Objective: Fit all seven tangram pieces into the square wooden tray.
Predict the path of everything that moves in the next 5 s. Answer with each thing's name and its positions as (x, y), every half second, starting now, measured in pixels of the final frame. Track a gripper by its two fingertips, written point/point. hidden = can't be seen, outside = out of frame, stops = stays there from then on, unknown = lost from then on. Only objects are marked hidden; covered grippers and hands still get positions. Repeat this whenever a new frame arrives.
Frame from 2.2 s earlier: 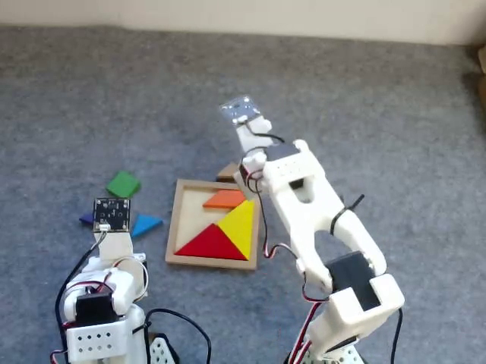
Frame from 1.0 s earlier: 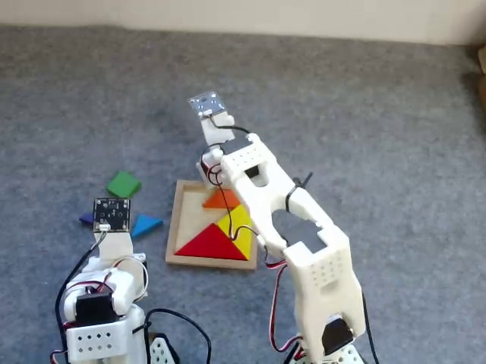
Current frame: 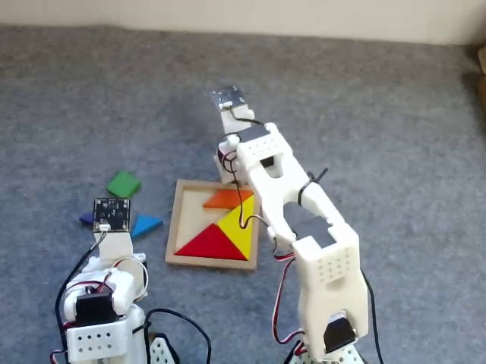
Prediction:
large red triangle: (212, 245) (210, 246) (207, 248) (203, 251) stops
large yellow triangle: (239, 227) (238, 229) (237, 232) (234, 238) stops
orange parallelogram: (227, 199) (228, 201) (228, 204) (230, 208) stops
small tan triangle: hidden hidden hidden (261, 195) (263, 195) (265, 197) (269, 197) (273, 198) hidden hidden hidden
right gripper: (248, 177)/(227, 183) (254, 180)/(234, 186) (260, 184)/(241, 190) (267, 189)/(250, 195) (270, 191)/(255, 197) (272, 193)/(259, 199) (275, 193)/(262, 199) (279, 193)/(266, 199) (232, 213)/(220, 221) (221, 219)/(210, 227) (219, 227)/(208, 236)

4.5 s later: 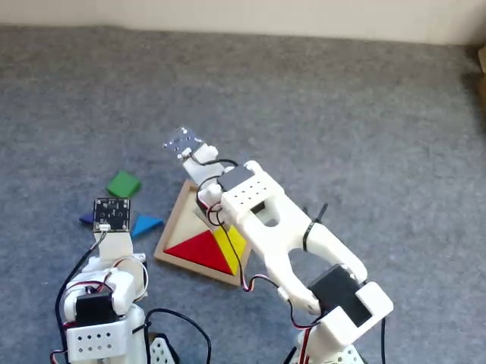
large red triangle: (202, 251) (202, 251) (202, 251) (202, 251) (201, 250) (199, 249) (196, 248) (195, 245) stops
orange parallelogram: (230, 209) (230, 209) (230, 209) (230, 209) (229, 208) (228, 206) (227, 204) (223, 201) stops
right gripper: (221, 219)/(210, 227) (219, 227)/(208, 236) (222, 234)/(211, 242) (232, 242)/(221, 250) (237, 248)/(227, 257) (235, 251)/(224, 259) (232, 254)/(222, 262) (231, 253)/(220, 262) (228, 248)/(217, 257) (221, 240)/(210, 248) (217, 226)/(207, 234)

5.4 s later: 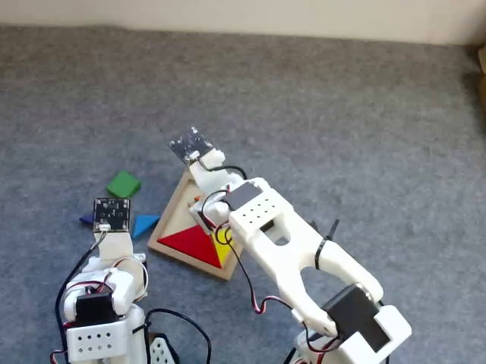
right gripper: (218, 215)/(207, 224) (209, 220)/(198, 229) (205, 220)/(194, 229) (205, 217)/(192, 228) (208, 214)/(192, 228) (216, 209)/(198, 222) (220, 204)/(202, 215) (231, 206)/(211, 216) (284, 228)/(265, 236) (316, 238)/(297, 238) (319, 245)/(301, 245)

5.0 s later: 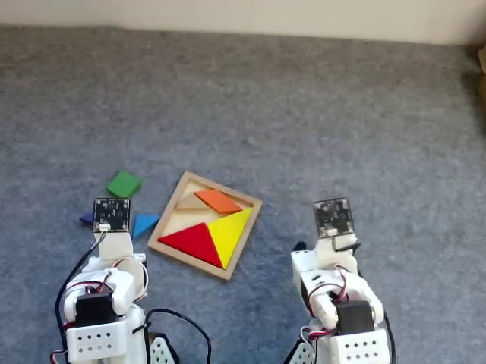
left gripper: (114, 254)/(121, 254) (106, 245)/(113, 245) (97, 239)/(105, 237) (96, 237)/(103, 236) (99, 238)/(108, 239) (125, 216)/(166, 223) (146, 212)/(181, 220) (166, 205)/(197, 207) (172, 208)/(202, 213) (170, 211)/(200, 220) (168, 212)/(195, 220)
right gripper: (319, 246)/(301, 246) (323, 243)/(305, 243) (329, 248)/(312, 248) stops

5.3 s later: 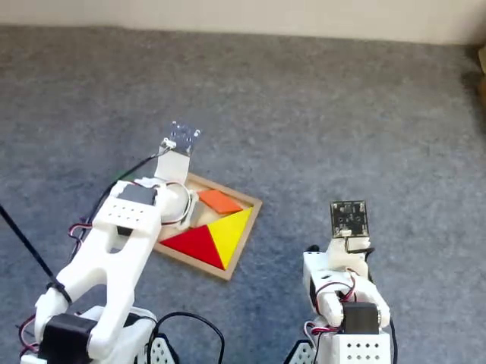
square wooden tray: (206, 224) (206, 224) (206, 224) (205, 225) (205, 225) (206, 226) (209, 227) (213, 228) stops
large yellow triangle: (228, 234) (228, 234) (228, 234) (228, 234) (228, 234) (229, 234) (232, 236) (234, 238) stops
orange parallelogram: (218, 201) (218, 201) (218, 201) (218, 201) (217, 202) (219, 203) (224, 205) (228, 207) (231, 209) (233, 210) (234, 212)
left gripper: (166, 213)/(193, 221) (171, 216)/(200, 223) (164, 209)/(192, 214) (159, 204)/(183, 208) (154, 200)/(176, 204) (157, 197)/(178, 202) (173, 198)/(195, 204) (189, 199)/(211, 206) (197, 199)/(219, 207) (192, 197)/(214, 205) (152, 192)/(185, 198)

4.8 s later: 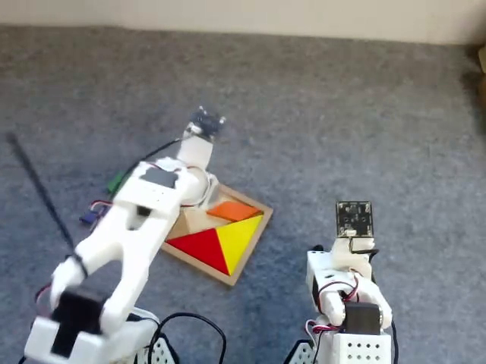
green square: (124, 185) hidden (124, 185) (124, 185) (138, 191) (173, 204) (191, 216) (197, 219) (200, 218) (203, 218) (205, 218)
left gripper: (188, 196)/(211, 205) (99, 184)/(146, 189) (87, 191)/(137, 201) (99, 187)/(140, 202) (124, 188)/(156, 200) (159, 200)/(187, 215) (179, 209)/(205, 226) (178, 209)/(206, 224) (164, 208)/(189, 222) (175, 212)/(200, 227) (186, 217)/(210, 232)

